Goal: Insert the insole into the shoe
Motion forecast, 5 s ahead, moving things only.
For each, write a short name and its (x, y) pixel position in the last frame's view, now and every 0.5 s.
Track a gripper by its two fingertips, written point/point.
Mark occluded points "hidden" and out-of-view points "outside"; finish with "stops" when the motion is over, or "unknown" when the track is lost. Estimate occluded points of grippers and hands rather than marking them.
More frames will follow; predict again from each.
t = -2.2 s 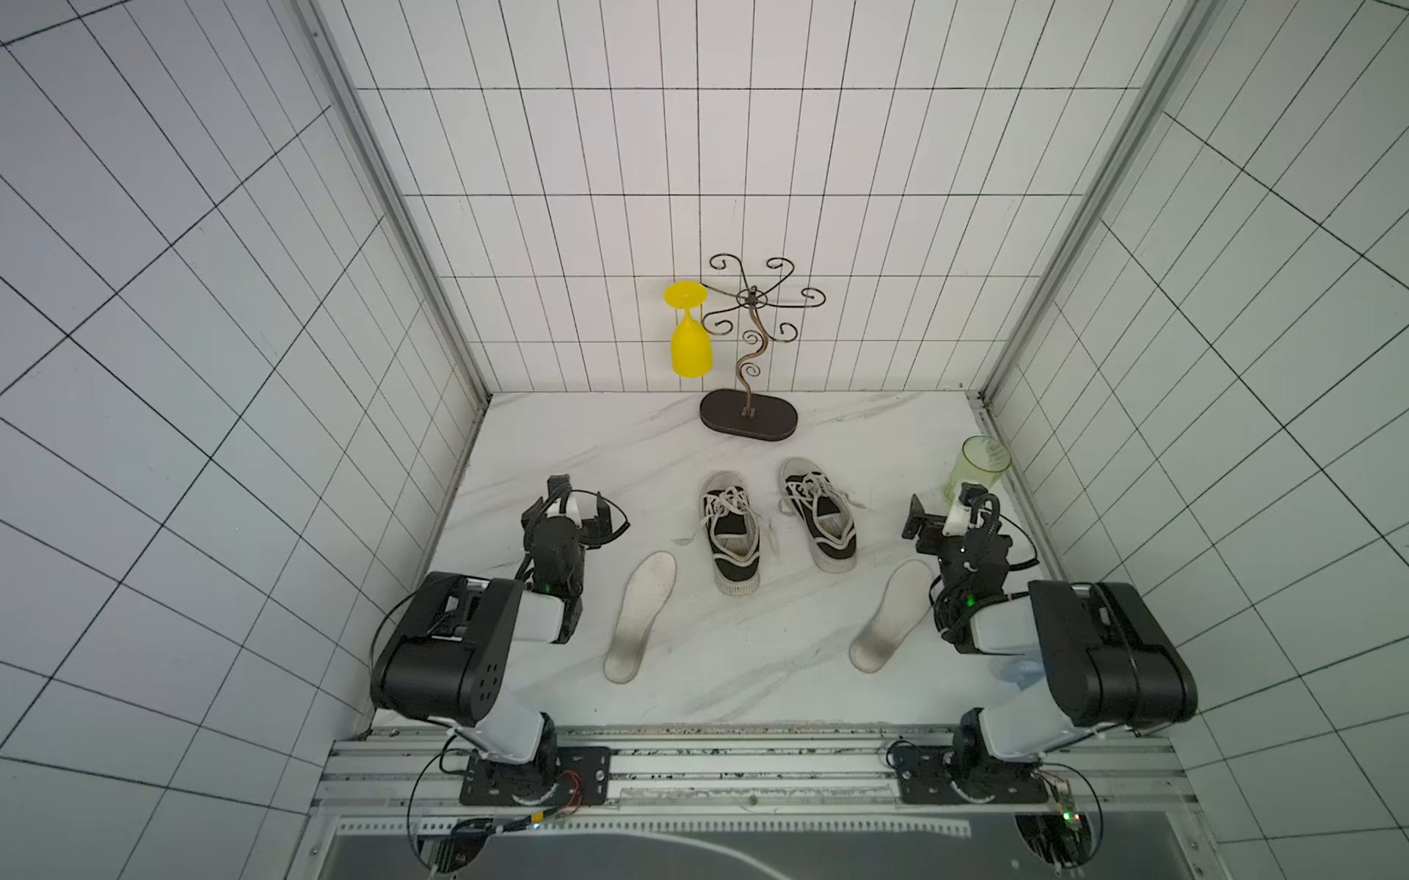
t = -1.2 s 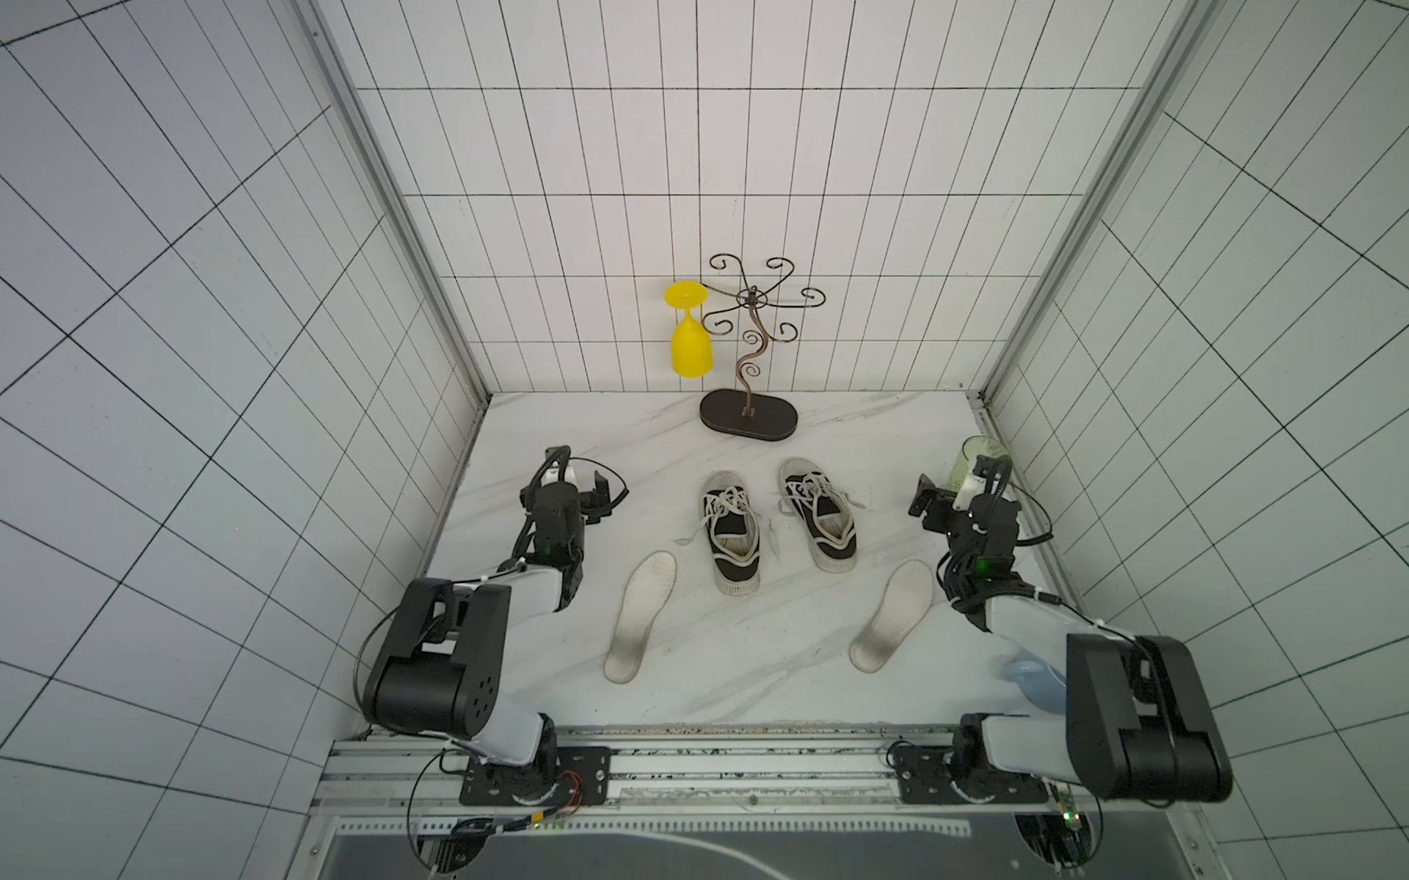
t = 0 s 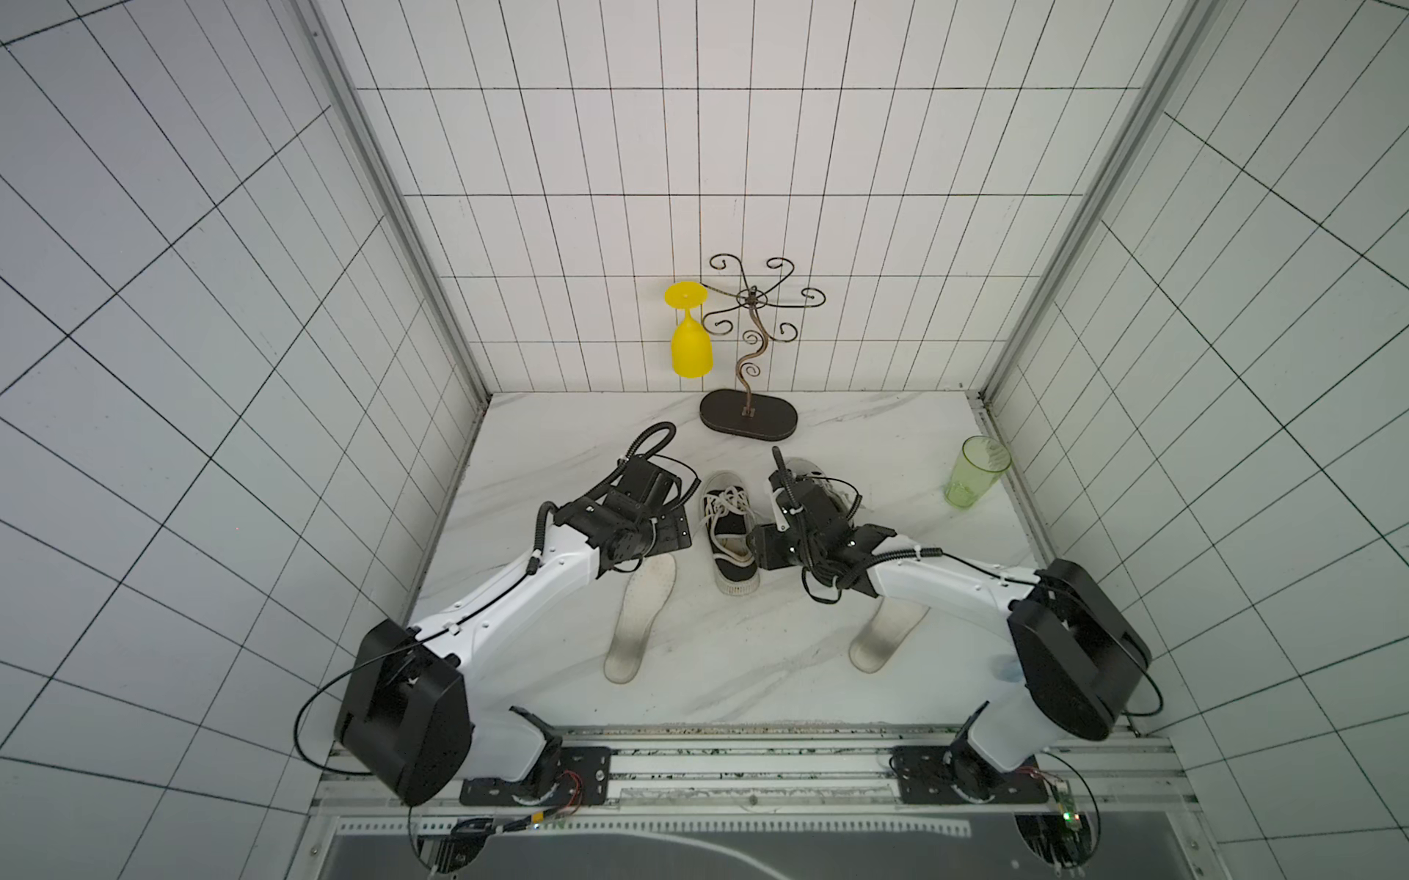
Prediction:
black and grey sneaker: (731, 530) (731, 530) (731, 530) (733, 529) (739, 547) (747, 561) stops
robot's left gripper: (632, 540)/(681, 528) (677, 546)/(719, 541) (699, 530)/(725, 527) (704, 529)/(706, 529) (717, 564)/(718, 564) (727, 580)/(740, 573) (722, 556)/(739, 557) (743, 543)/(757, 551) (740, 549)/(759, 565) (741, 548)/(757, 561) (748, 532)/(749, 532)

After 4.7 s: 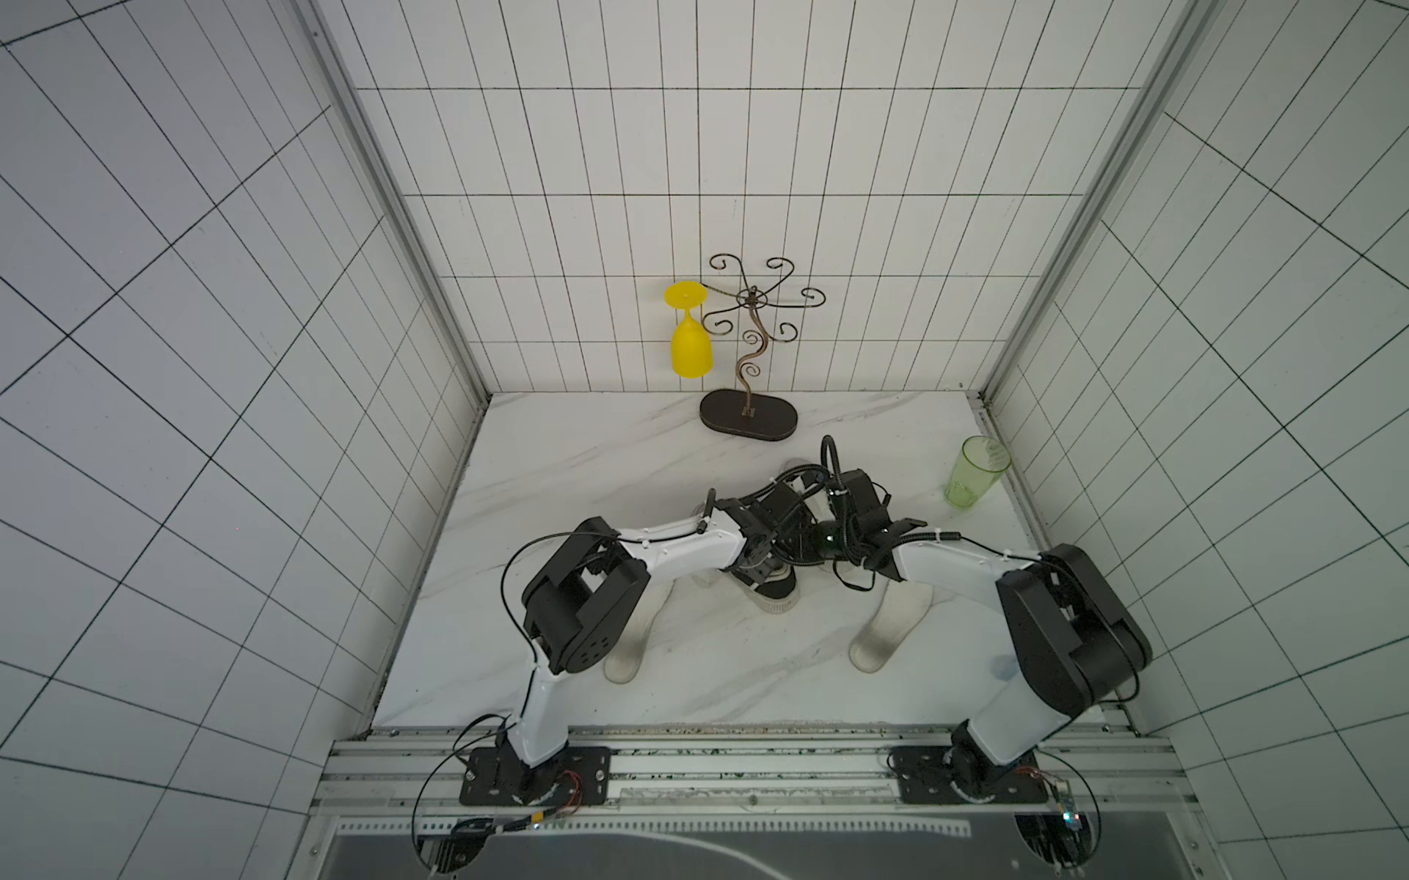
robot's left gripper: (746, 553)/(747, 554) (747, 522)/(748, 522) (738, 532)/(739, 532) (735, 532)/(736, 532) (723, 531)/(723, 531) (713, 546)/(714, 546) (730, 535)/(731, 535) (731, 534)/(731, 534) (733, 520)/(735, 520) (732, 518)/(745, 518) (708, 493)/(723, 492)
robot's right gripper: (775, 539)/(782, 539) (776, 539)/(783, 540) (767, 556)/(788, 557) (777, 566)/(805, 572) (800, 563)/(803, 563) (800, 563)/(808, 564) (779, 546)/(803, 543) (774, 543)/(775, 542) (767, 555)/(768, 555) stops

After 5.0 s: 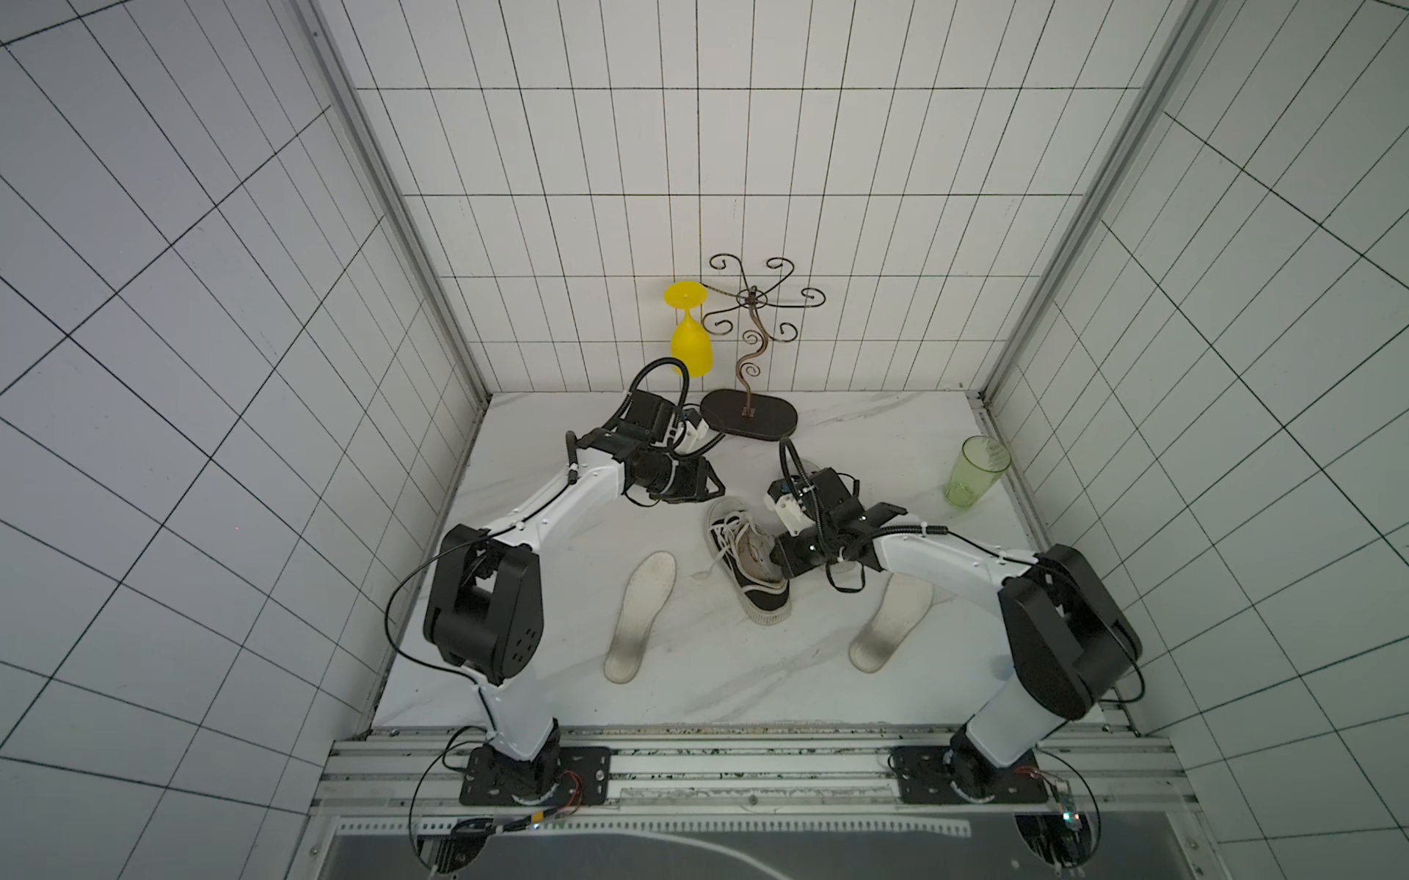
white insole: (638, 614) (638, 614) (638, 614) (640, 614) (653, 609) (670, 607) (674, 607) (674, 607) (674, 607) (684, 600) (694, 592)
robot's left gripper: (708, 493)/(723, 492) (644, 534)/(670, 529) (633, 552)/(662, 549) (630, 573)/(654, 572) (635, 577)/(640, 576) (644, 572)/(645, 572) (626, 549)/(645, 543) (593, 572)/(616, 561) (590, 570)/(613, 559) (588, 569)/(612, 558) (614, 528)/(649, 525)
robot's right gripper: (771, 558)/(772, 558) (768, 553)/(769, 552) (768, 553)/(769, 550) (767, 552)/(777, 532) (790, 523)/(812, 505) (757, 550)/(776, 536) (684, 599)/(704, 588) (678, 611)/(697, 607) (678, 615)/(694, 613) (683, 613)/(684, 612) (697, 585)/(698, 584)

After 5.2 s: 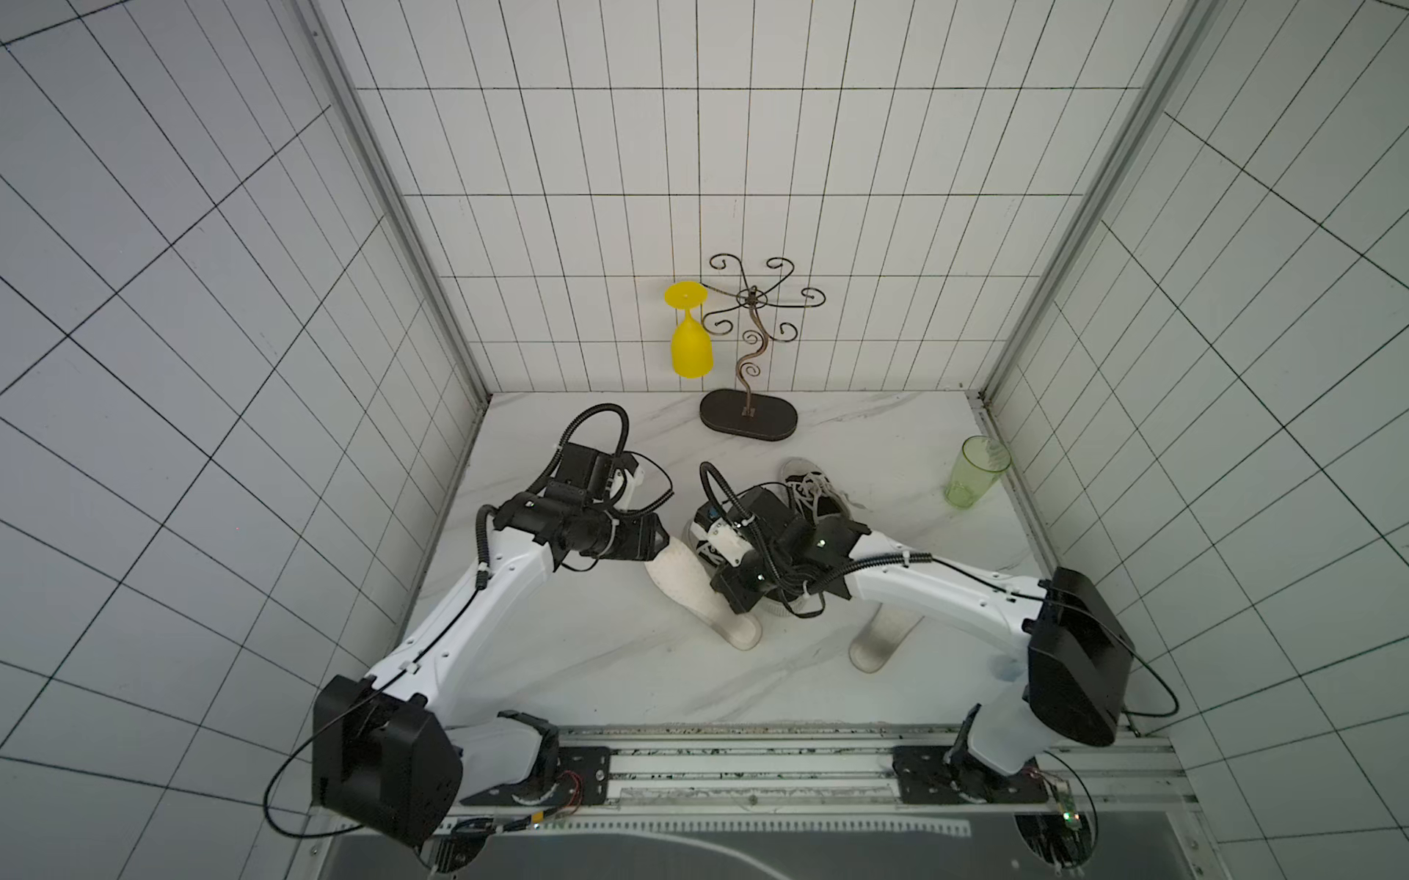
white insole: (698, 590) (725, 588) (734, 584) (742, 574) (749, 561) stops
robot's left gripper: (634, 540)/(667, 541) (664, 562)/(694, 568) (682, 565)/(706, 570) (702, 563)/(703, 564) (700, 540)/(701, 540) stops
robot's right gripper: (712, 587)/(713, 586) (744, 588)/(745, 587) (750, 579)/(751, 578) (751, 581)/(757, 564) (733, 601)/(760, 547) (724, 568)/(757, 518) (724, 567)/(753, 517) (727, 578)/(747, 534) stops

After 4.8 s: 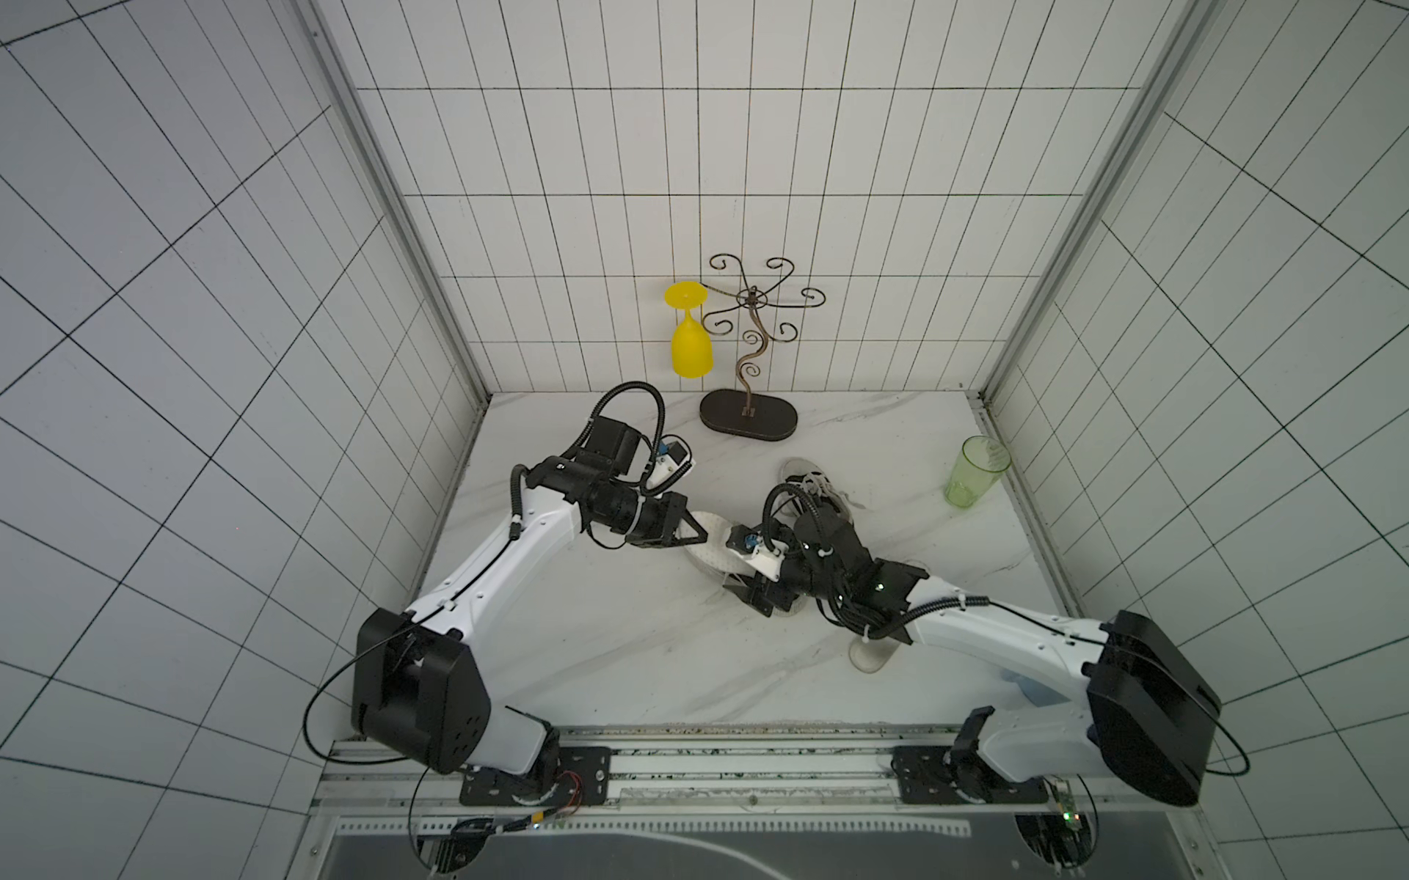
white insole: (748, 559) (749, 560) (750, 560) (752, 561) (776, 554) (815, 554) (856, 565) (843, 579) (827, 597) (813, 603) (803, 593)
robot's left gripper: (704, 538)/(705, 538) (704, 545)/(705, 545) (703, 546)/(704, 546) (696, 546)/(711, 545) (655, 505)/(678, 500) (695, 518)/(721, 523) (732, 535)/(755, 544) (737, 543)/(739, 543) (744, 543)/(745, 543) stops
robot's right gripper: (724, 586)/(741, 536) (722, 583)/(738, 536) (724, 578)/(736, 544) (726, 581)/(735, 554) (735, 574)/(744, 554) (805, 568)/(819, 557) (847, 563)/(864, 558) (837, 571)/(851, 566) (805, 603)/(818, 596) stops

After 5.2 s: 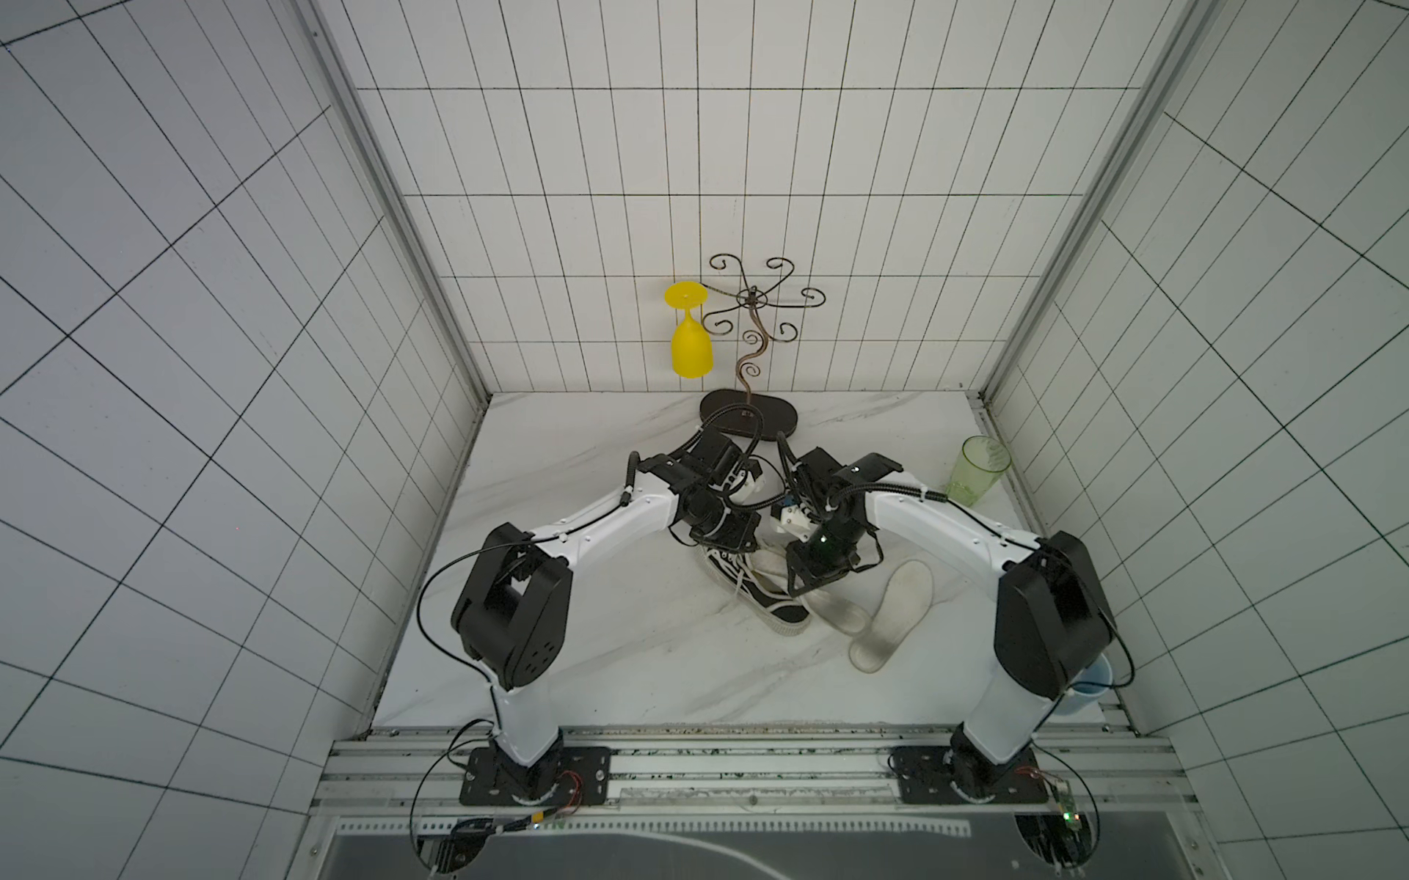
white insole: (799, 587) (783, 576) (772, 564) (768, 565) (766, 565) (764, 567) (762, 566) (756, 561) (751, 561) stops
robot's right gripper: (791, 595)/(804, 589) (773, 584)/(786, 578) (753, 566)/(767, 559) (749, 568)/(779, 555) (789, 577)/(817, 576) (786, 599)/(802, 605) (803, 593)/(805, 593) (794, 565)/(795, 566) (786, 559)/(787, 559) (770, 560)/(771, 560) (772, 560)/(773, 559)

